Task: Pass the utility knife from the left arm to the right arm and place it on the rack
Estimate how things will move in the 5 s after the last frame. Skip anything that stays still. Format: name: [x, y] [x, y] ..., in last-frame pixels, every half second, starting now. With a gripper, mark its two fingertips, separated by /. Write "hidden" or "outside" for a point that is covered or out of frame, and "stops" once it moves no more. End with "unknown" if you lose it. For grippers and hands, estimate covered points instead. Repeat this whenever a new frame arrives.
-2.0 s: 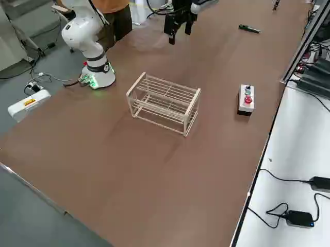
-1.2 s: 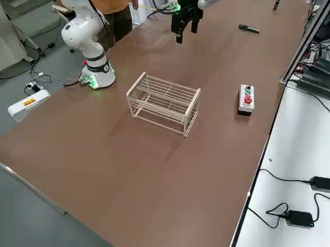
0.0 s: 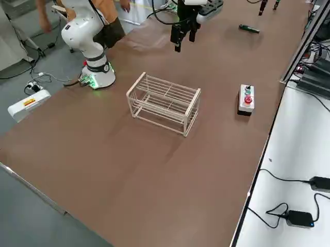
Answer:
black and green utility knife: [249, 29] [249, 29] [249, 29] [249, 29] [249, 29] [250, 27] [253, 23] [255, 19] [252, 14] [240, 8] [231, 3]
robot's left gripper: [261, 14]/[263, 10] [255, 26]/[257, 22] [252, 31]/[255, 27] [252, 32]/[254, 29] [253, 32]/[254, 30] [254, 32]/[255, 30] [255, 31]/[255, 30] [261, 21]/[259, 19] [261, 18]/[257, 17] [247, 12]/[242, 11] [234, 7]/[229, 5]
robot's right gripper: [179, 51]/[191, 42] [179, 51]/[192, 42] [178, 52]/[191, 43] [178, 53]/[190, 44] [179, 52]/[191, 43] [179, 52]/[191, 43] [181, 51]/[192, 42] [187, 39]/[196, 30] [197, 25]/[200, 16] [212, 2]/outside outside

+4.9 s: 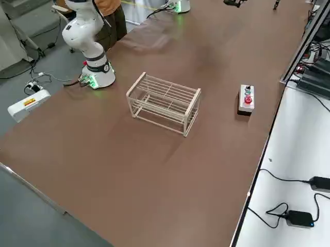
robot's left gripper: [235, 9]/[230, 7] [230, 4]/[226, 2] [230, 3]/[226, 1] [230, 2]/[226, 0] [230, 2]/outside [229, 2]/outside [229, 2]/outside [230, 2]/outside [231, 1]/outside [231, 1]/outside outside
robot's right gripper: outside outside outside outside outside outside [234, 1]/outside [232, 0]/outside outside [231, 0]/outside [231, 3]/[227, 0]

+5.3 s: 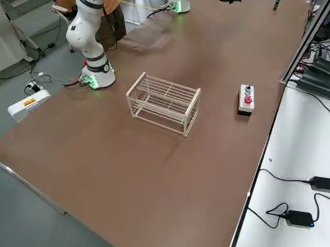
black and green utility knife: [227, 1] [210, 20] [192, 40] [175, 60] [171, 78] [171, 85] [173, 89] stops
robot's right gripper: [231, 3]/[228, 0] [225, 4]/[223, 1] [200, 27]/[202, 23] [171, 61]/[176, 57] [166, 81]/[170, 77] [170, 90]/[174, 85] [170, 91]/[174, 87] [169, 93]/[174, 86] [168, 91]/[176, 81] [175, 59]/[185, 47] [173, 40]/[185, 29]

